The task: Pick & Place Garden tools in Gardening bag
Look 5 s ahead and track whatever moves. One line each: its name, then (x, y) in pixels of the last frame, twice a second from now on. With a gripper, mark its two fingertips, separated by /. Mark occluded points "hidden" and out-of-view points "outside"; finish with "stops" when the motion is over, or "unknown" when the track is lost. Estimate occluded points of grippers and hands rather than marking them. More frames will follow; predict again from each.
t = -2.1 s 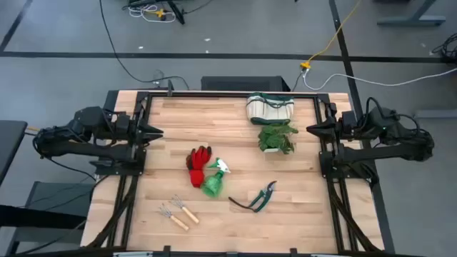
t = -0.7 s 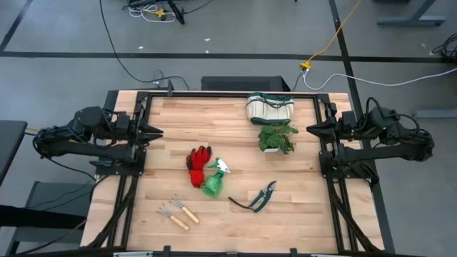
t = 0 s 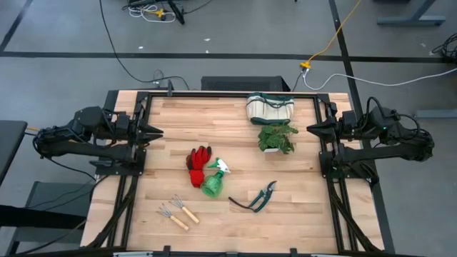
robot's right gripper: (306, 129)/(306, 128) (308, 127)/(308, 125) (302, 108)/(303, 107) (300, 89)/(305, 86) (296, 90)/(303, 87) (292, 97)/(300, 94) (288, 101)/(297, 98) (287, 103)/(295, 101) (285, 107)/(293, 105) stops

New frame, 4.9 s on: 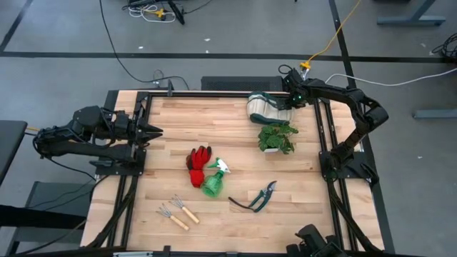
white and green gardening bag: (270, 109) (270, 109) (271, 107) (273, 104) (268, 98) (258, 92) (245, 98) (231, 104) (218, 109) (211, 118) (207, 123)
robot's right gripper: (287, 107)/(292, 106) (288, 108)/(289, 107) (290, 102)/(291, 102) (291, 93)/(291, 93) (281, 86)/(281, 86) (269, 82)/(269, 82) (258, 85)/(258, 85) (251, 92)/(251, 92) (235, 103)/(235, 103) (227, 112)/(227, 112) (224, 119)/(224, 119)

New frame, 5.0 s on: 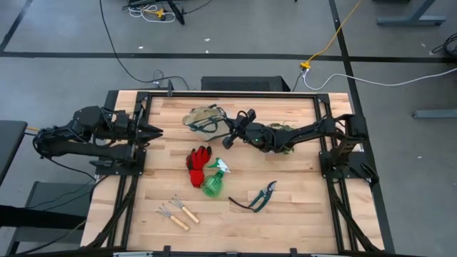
white and green gardening bag: (207, 123) (210, 127) (213, 131) (214, 132) stops
robot's left gripper: (164, 131)/(163, 134) (164, 131)/(163, 134) (164, 131)/(163, 134) (164, 131)/(163, 134) (164, 131)/(163, 134) (164, 131)/(163, 134) (164, 131)/(163, 134) (164, 131)/(163, 134) (164, 132)/(164, 135) (165, 133)/(164, 136) (176, 136)/(175, 139)
robot's right gripper: (224, 119)/(224, 119) (225, 127)/(225, 127) (228, 135)/(228, 135) (230, 140)/(230, 139) (228, 145)/(229, 144) (229, 146)/(230, 145) (230, 150)/(232, 147) (231, 152)/(235, 145) (234, 155)/(239, 147) (239, 151)/(243, 144) (240, 133)/(244, 127)

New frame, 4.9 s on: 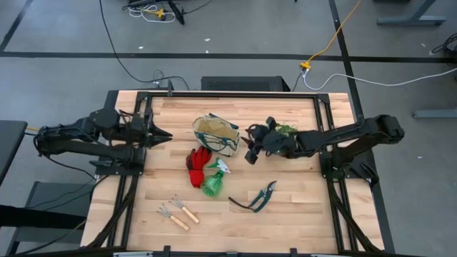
robot's left gripper: (174, 136)/(173, 139) (180, 133)/(180, 136) (194, 130)/(195, 133) (203, 131)/(203, 134) (209, 133)/(209, 136) (207, 133)/(207, 136) (206, 134)/(206, 136) (206, 133)/(207, 136) (208, 135)/(208, 138) (208, 133)/(208, 136) (208, 131)/(208, 133)
robot's right gripper: (241, 137)/(245, 130) (237, 121)/(241, 115) (234, 123)/(238, 117) (233, 121)/(236, 115) (232, 119)/(236, 113) (224, 118)/(227, 112) (219, 120)/(222, 115) stops

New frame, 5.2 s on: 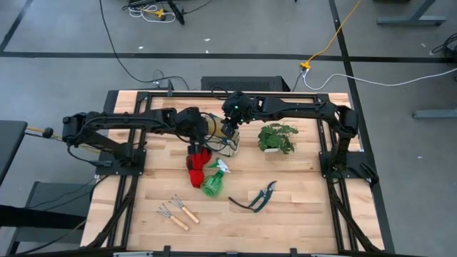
robot's left gripper: (207, 132)/(207, 135) (207, 133)/(207, 136) (208, 137)/(209, 139) (209, 137)/(209, 139) (208, 138)/(208, 138) (208, 137)/(209, 139) (208, 132)/(208, 138) (209, 132)/(209, 137) (209, 139)/(209, 139) (209, 150)/(209, 150) (209, 158)/(209, 158)
robot's right gripper: (221, 122)/(225, 116) (222, 122)/(225, 117) (222, 126)/(225, 121) (221, 127)/(224, 121) (223, 125)/(223, 124) (223, 125)/(223, 125) (223, 126)/(223, 126) (223, 126)/(223, 125) (223, 124)/(223, 124) (226, 121)/(226, 121) (229, 116)/(229, 116)

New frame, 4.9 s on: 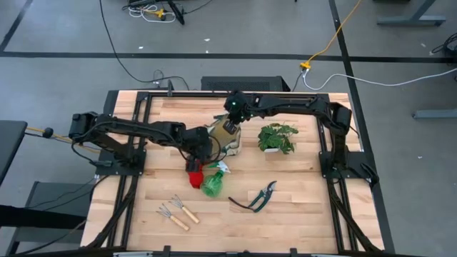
robot's left gripper: (209, 157)/(209, 157) (208, 161)/(208, 161) (209, 152)/(209, 153) (210, 144)/(210, 145) (211, 143)/(211, 144) (211, 141)/(211, 145) (212, 134)/(212, 142) (208, 131)/(208, 139) (203, 138)/(203, 146) (201, 141)/(201, 149) (200, 142)/(200, 151)
robot's right gripper: (229, 117)/(229, 117) (231, 112)/(231, 112) (230, 111)/(230, 111) (229, 114)/(229, 114) (228, 115)/(229, 114) (227, 117)/(229, 114) (226, 116)/(230, 110) (228, 115)/(232, 109) (229, 122)/(232, 115) (239, 144)/(241, 137) (251, 168)/(253, 161)

